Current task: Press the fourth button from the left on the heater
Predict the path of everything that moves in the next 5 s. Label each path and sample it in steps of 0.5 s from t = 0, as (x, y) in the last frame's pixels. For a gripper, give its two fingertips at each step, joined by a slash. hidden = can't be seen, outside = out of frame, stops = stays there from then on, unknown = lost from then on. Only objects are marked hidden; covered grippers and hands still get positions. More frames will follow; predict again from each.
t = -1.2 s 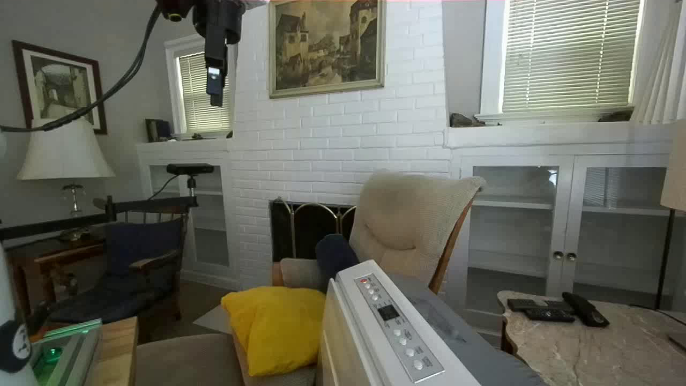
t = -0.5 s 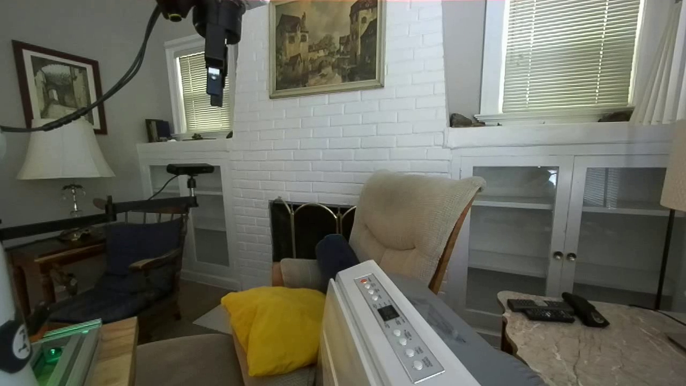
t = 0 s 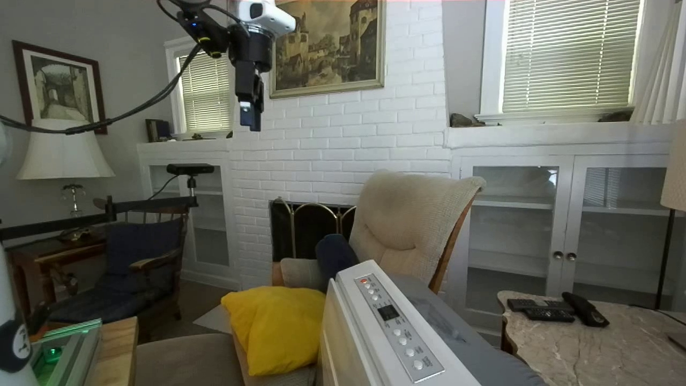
gripper: (248, 125)/(257, 131) (286, 173)/(300, 172) (311, 206)/(328, 200) (329, 237)/(350, 227) (342, 257)/(364, 245) (354, 265)/(376, 253) (357, 266)/(378, 253) (368, 271)/(379, 264) (374, 276)/(374, 276) (369, 286)/(369, 286) (365, 289)/(365, 288)

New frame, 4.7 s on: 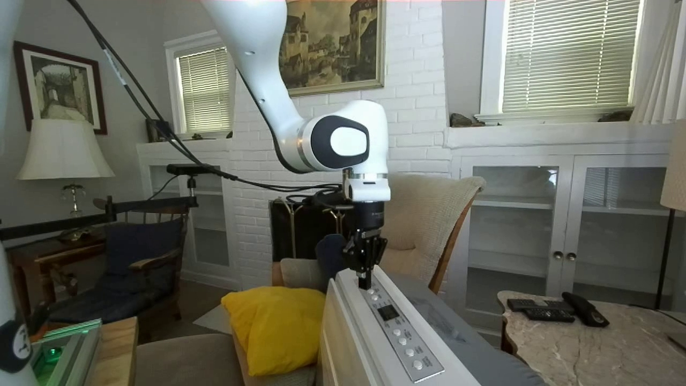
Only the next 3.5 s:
gripper: (365, 288)/(365, 288) (368, 291)/(368, 291) (374, 295)/(374, 294) (375, 295)/(375, 295) (376, 294)/(376, 294) (381, 273)/(381, 273) (364, 247)/(365, 247) (359, 240)/(365, 238)

